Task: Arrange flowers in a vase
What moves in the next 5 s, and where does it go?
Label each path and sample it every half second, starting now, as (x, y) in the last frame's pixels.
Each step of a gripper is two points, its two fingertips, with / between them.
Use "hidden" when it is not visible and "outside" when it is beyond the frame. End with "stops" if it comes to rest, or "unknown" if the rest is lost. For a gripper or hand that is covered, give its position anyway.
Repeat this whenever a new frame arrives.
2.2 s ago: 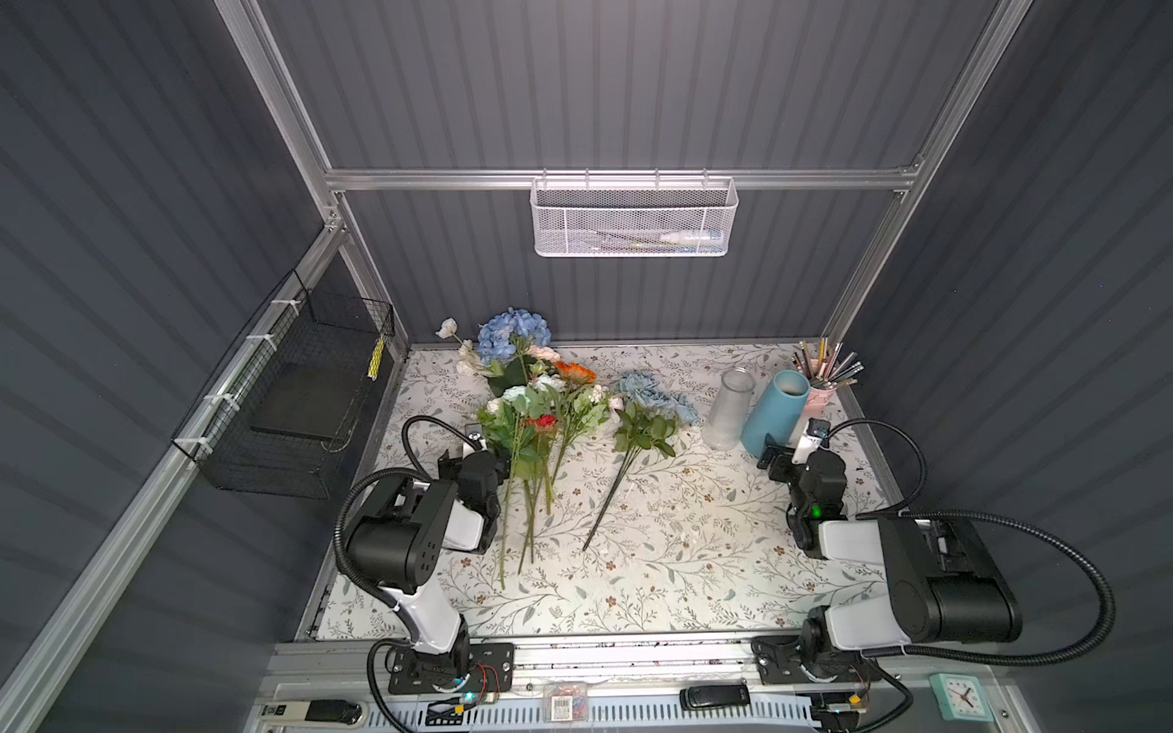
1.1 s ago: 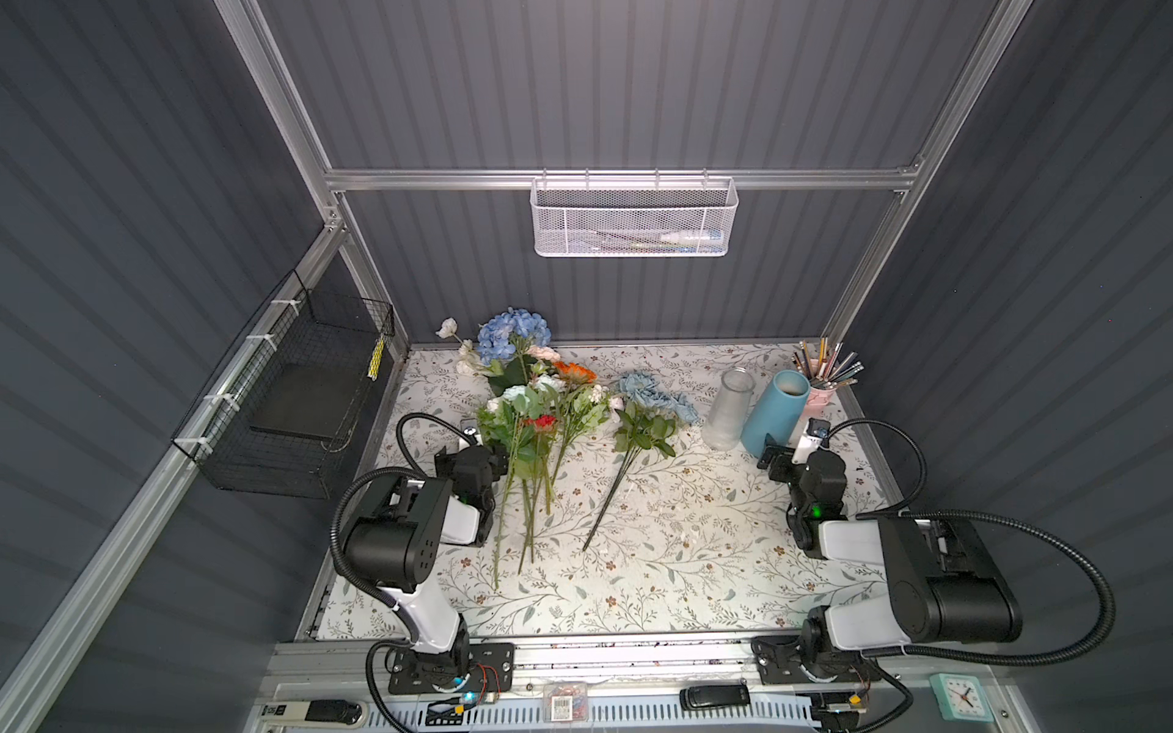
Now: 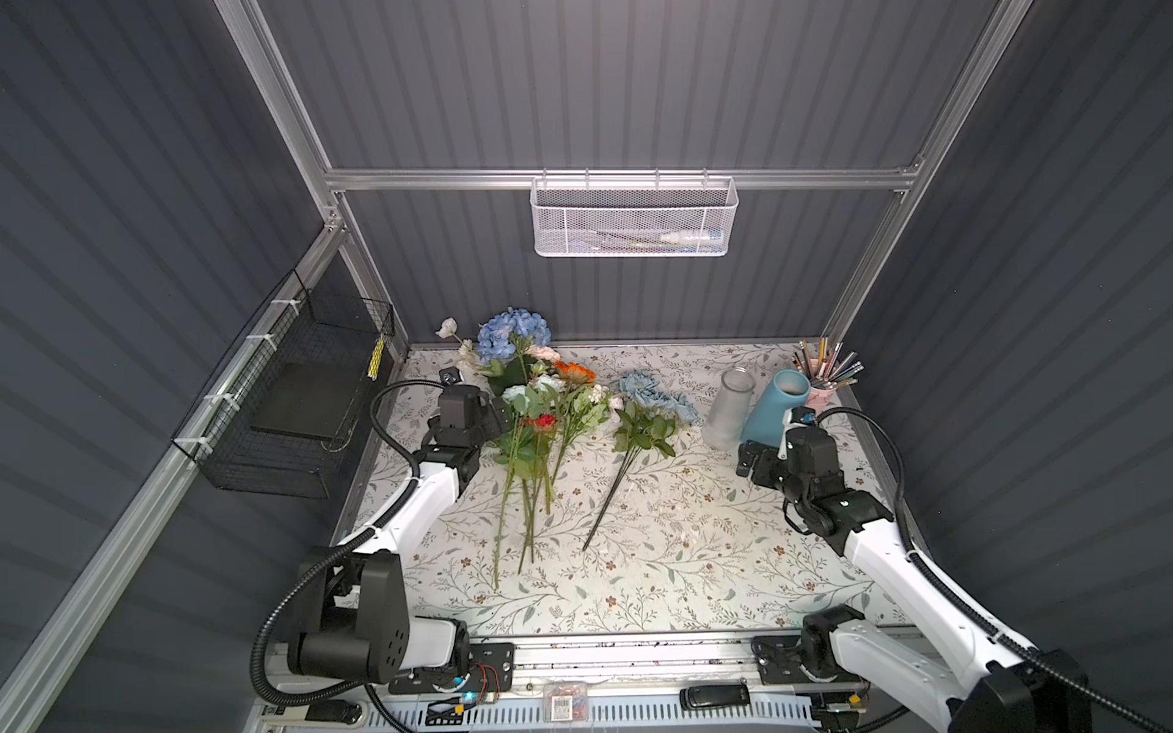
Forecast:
clear glass vase: (729, 407) (729, 407) (727, 407) (720, 409) (711, 437) (681, 467) (675, 468) stops
dusty blue rose bunch: (642, 427) (642, 427) (642, 427) (642, 427) (642, 427) (642, 427) (642, 427) (642, 426) (644, 421) (653, 355) (674, 291)
robot's left gripper: (455, 417)/(498, 405) (521, 403)/(560, 396) (538, 402)/(575, 396) (542, 405)/(578, 399) (560, 438)/(597, 439) (580, 487)/(613, 493) (588, 497)/(616, 504) (601, 491)/(616, 496) (614, 493)/(616, 493) (621, 429)/(623, 430) (640, 382)/(643, 383)
robot's right gripper: (742, 447)/(786, 458) (714, 395)/(758, 405) (712, 388)/(754, 398) (716, 377)/(745, 381) (704, 407)/(735, 407) (661, 444)/(692, 437) (645, 454)/(689, 443) (664, 453)/(705, 441) (686, 408)/(728, 405) (690, 392)/(731, 392) (666, 370)/(684, 366)

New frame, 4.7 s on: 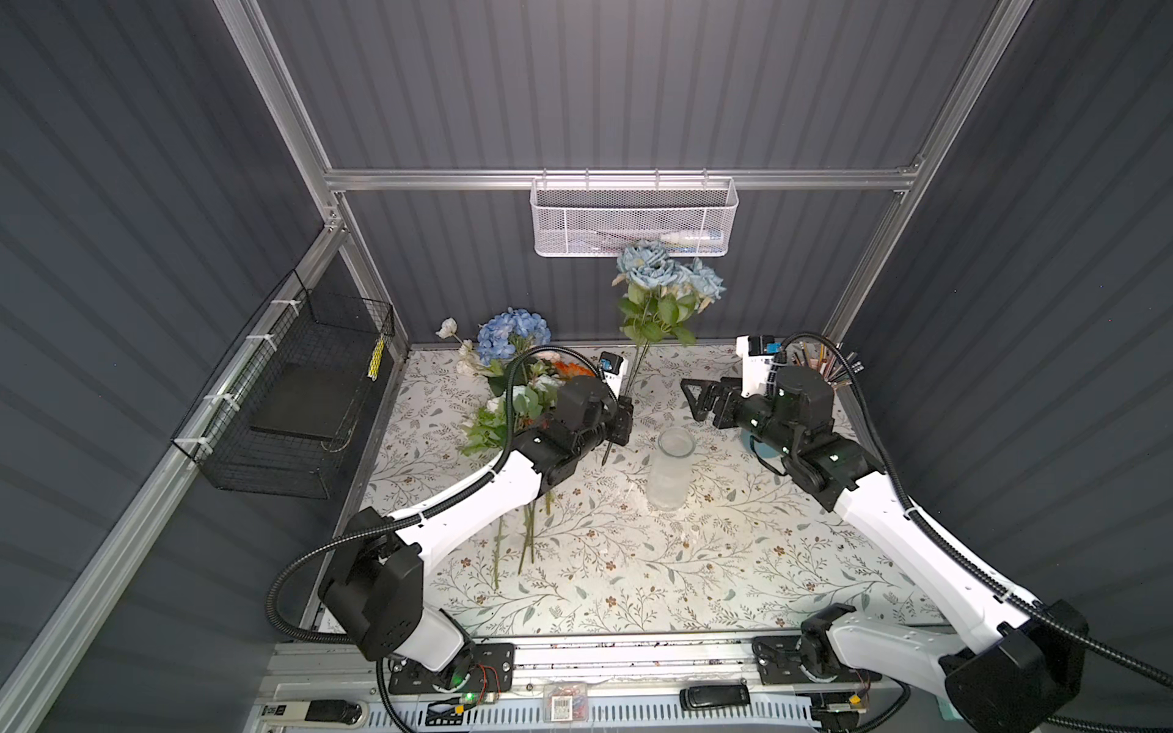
dusty blue rose bunch: (658, 313) (686, 277) (698, 284) (706, 289) (714, 293) (691, 335) (683, 350) (674, 369) (668, 385) stops
robot's left gripper: (627, 398)/(630, 399) (653, 385)/(655, 386) (662, 387)/(665, 389) (599, 365)/(634, 379) (583, 386)/(616, 390) (589, 389)/(621, 393) (588, 390)/(620, 393) (572, 390)/(608, 390) (556, 408)/(594, 405) (496, 464)/(530, 457) (483, 508)/(509, 498)
robot's right gripper: (683, 382)/(719, 380) (657, 368)/(668, 364) (656, 364)/(656, 364) (679, 355)/(680, 355) (696, 358)/(697, 358) (676, 409)/(677, 409) (673, 421)/(677, 419) (670, 431)/(686, 423) (681, 442)/(705, 430) (703, 452)/(733, 444) (714, 441)/(748, 437)

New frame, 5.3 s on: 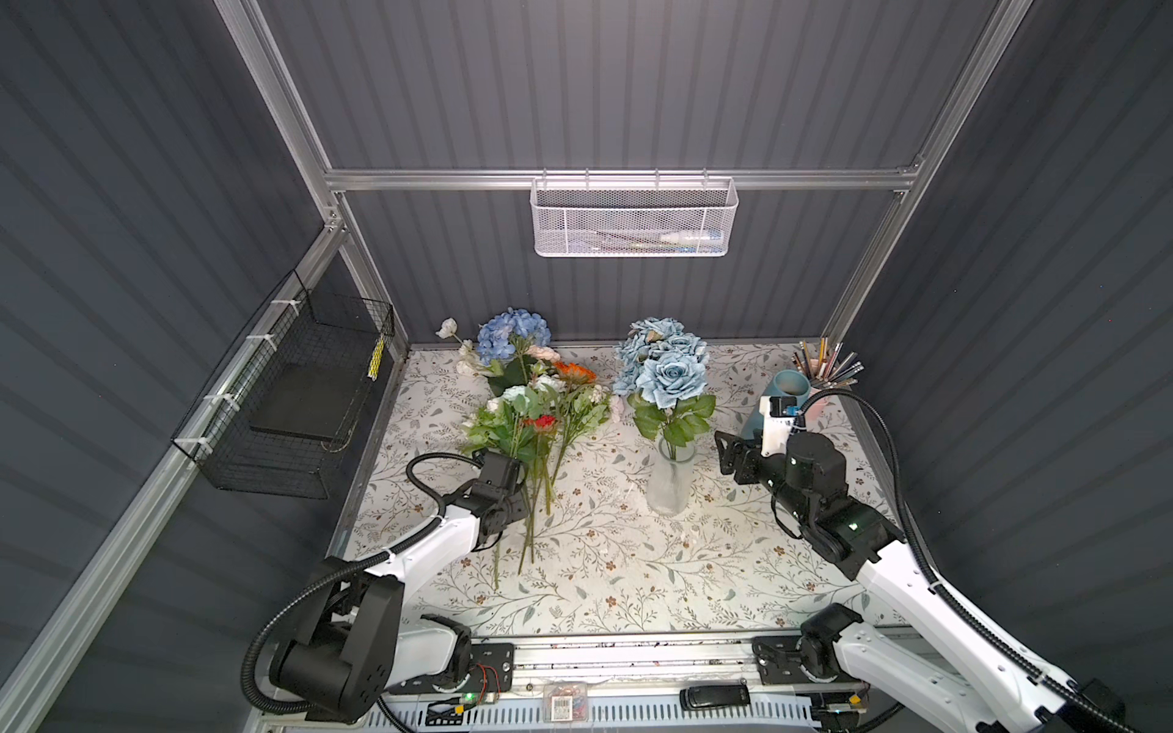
pale blue-white flower stem: (520, 436) (506, 431) (499, 374) (556, 289) (671, 282) (738, 290) (754, 297) (779, 314) (790, 320) (788, 317) (756, 350)
robot's left gripper: (499, 506)/(513, 501) (511, 501)/(512, 501) (520, 449)/(521, 449) (579, 381)/(579, 381) (669, 399)/(669, 399) (700, 415)/(700, 416) (707, 421)/(709, 424) (646, 392)/(671, 423) (634, 397)/(663, 419) stops
robot's right gripper: (717, 433)/(753, 431) (718, 429)/(754, 427) (720, 418)/(757, 417) (718, 382)/(753, 372) (693, 389)/(709, 366) (688, 390)/(697, 376) (692, 385)/(693, 385) (720, 399)/(720, 398) (720, 380)/(721, 379) (721, 360)/(723, 359) (709, 393)/(710, 392)

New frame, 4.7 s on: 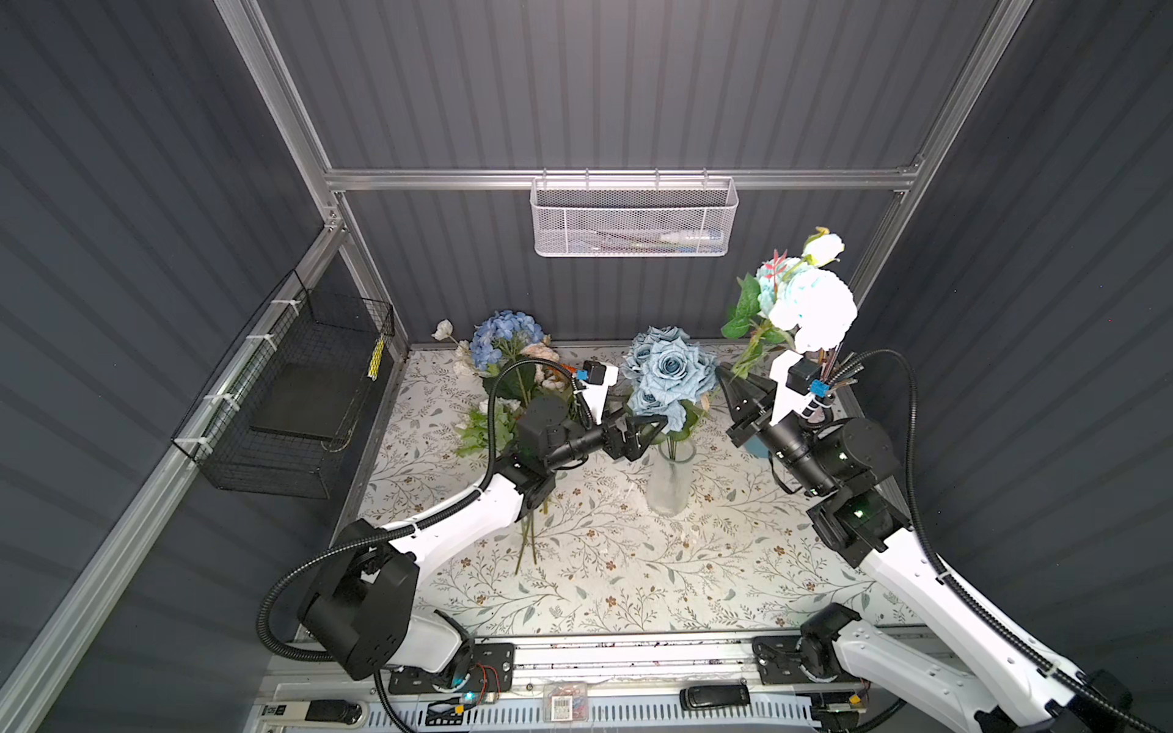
clear glass vase: (671, 469) (671, 469) (671, 469) (671, 469) (671, 469) (671, 469) (668, 466) (657, 450) (651, 442) stops
dusty blue rose bunch: (671, 392) (671, 390) (673, 390) (673, 390) (674, 390) (676, 390) (672, 384) (659, 368) (650, 359) stops
pale blue-white flower stem: (773, 330) (744, 363) (735, 372) (735, 394) (742, 421) (742, 390) (736, 375) (721, 363) stops
robot's left gripper: (636, 399)/(665, 418) (633, 396)/(664, 413) (632, 395)/(664, 411) (633, 395)/(664, 411) (629, 395)/(661, 408) (626, 394)/(659, 407) (625, 397)/(659, 409) (608, 400)/(645, 411) (538, 433)/(581, 435) (519, 498)/(538, 495) (525, 524)/(533, 522)
robot's right gripper: (718, 368)/(719, 367) (706, 406)/(707, 405) (698, 419)/(699, 419) (685, 434)/(693, 430) (683, 462)/(720, 445) (662, 481)/(699, 466) (654, 467)/(687, 454) (640, 448)/(671, 435) (636, 443)/(672, 429) (665, 466)/(703, 455) (672, 468)/(713, 459)

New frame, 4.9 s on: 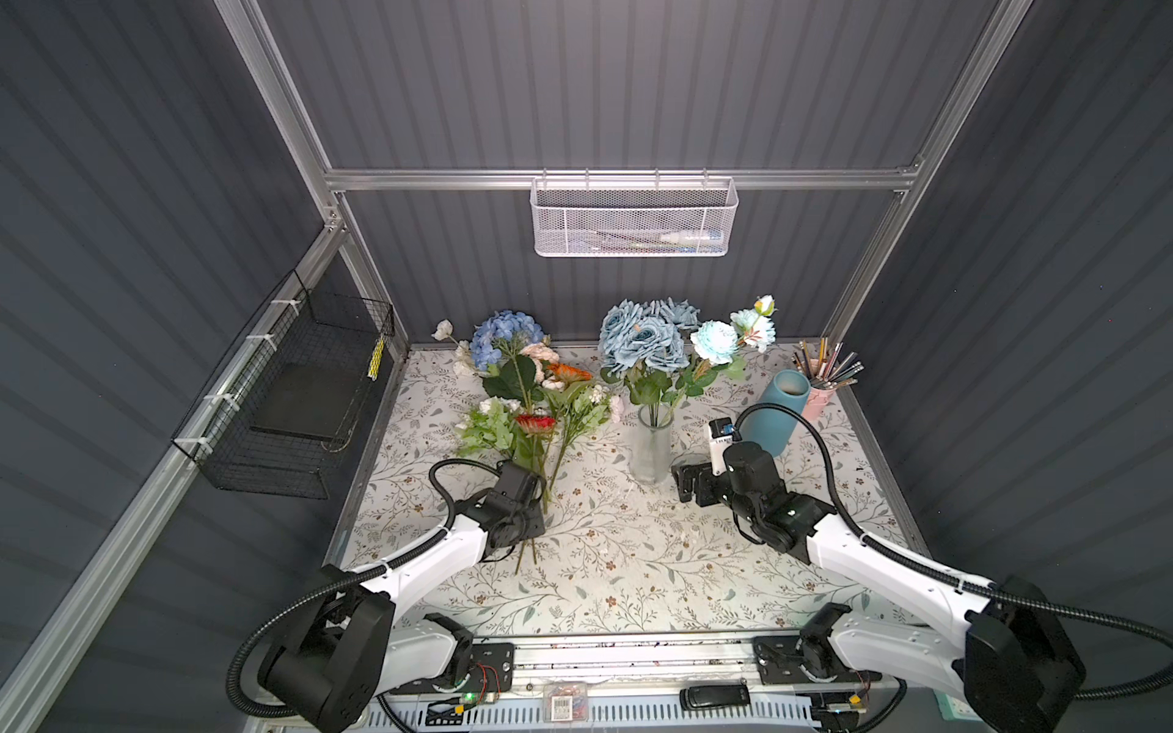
red sunflower stem: (533, 462) (533, 462) (533, 462) (533, 462) (532, 460) (531, 458) (534, 455) (542, 419) (552, 392) (583, 363) (620, 331)
robot's left gripper: (521, 521)/(534, 518) (518, 528)/(537, 524) (532, 530)/(544, 528) (527, 542)/(539, 539) (536, 534)/(537, 534) (536, 527)/(543, 526) (539, 521)/(540, 521) (555, 478)/(556, 478) (568, 465)/(569, 464) (582, 408)/(582, 408) (621, 397)/(622, 397)
robot's right gripper: (674, 468)/(714, 460) (674, 464)/(715, 456) (675, 464)/(716, 455) (676, 463)/(718, 455) (679, 458)/(721, 450) (681, 453)/(724, 443) (685, 449)/(728, 440) (696, 436)/(741, 426) (688, 428)/(731, 414) (654, 422)/(685, 399) (631, 395)/(650, 374)

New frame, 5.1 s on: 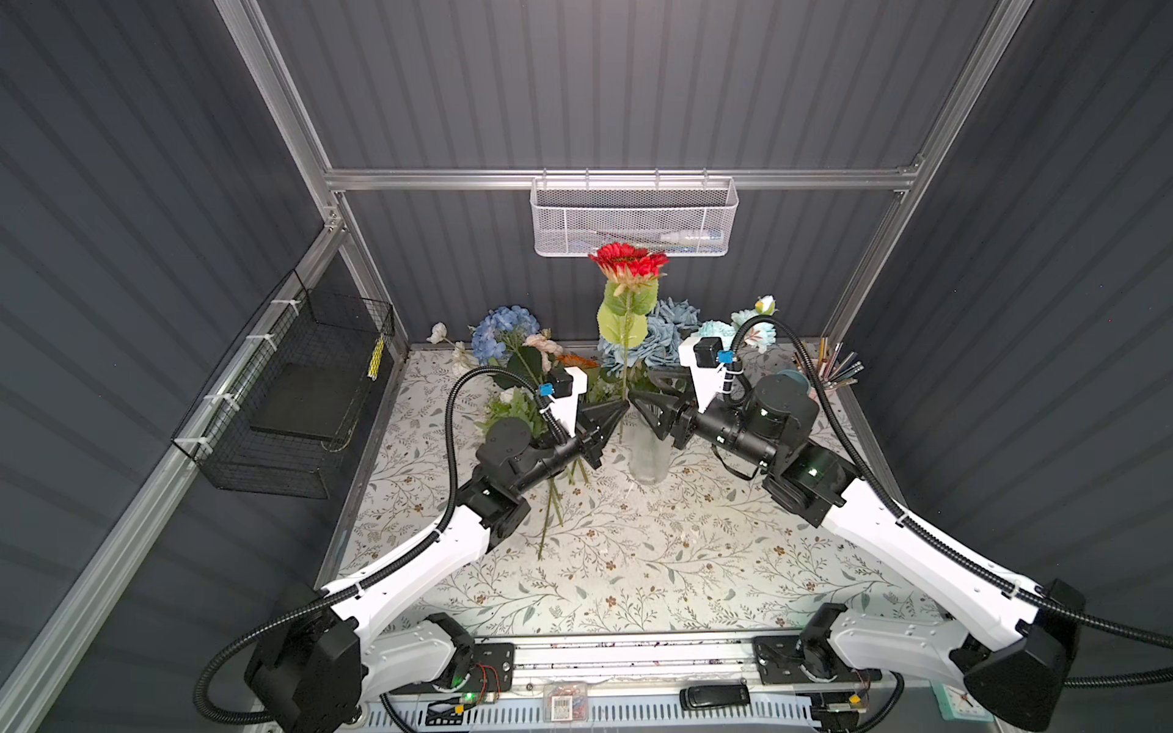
red sunflower stem: (627, 324) (644, 328) (653, 330) (674, 346) (673, 362) (666, 356) (667, 369) (663, 391) (659, 413) (651, 425) (651, 425)
robot's left gripper: (627, 402)/(628, 403) (639, 411)/(639, 412) (640, 409)/(645, 416) (569, 389)/(603, 399) (591, 402)/(618, 406) (615, 378)/(637, 383) (616, 380)/(639, 382) (616, 379)/(639, 381) (615, 380)/(639, 382) (610, 380)/(635, 382) (563, 407)/(599, 406)
robot's right gripper: (629, 394)/(647, 375) (629, 387)/(641, 376) (633, 381)/(634, 381) (667, 396)/(668, 396) (671, 395)/(671, 394) (659, 370)/(660, 369) (659, 397)/(659, 397) (657, 413)/(661, 410) (657, 421)/(673, 410) (665, 435)/(697, 417) (689, 450)/(733, 436)

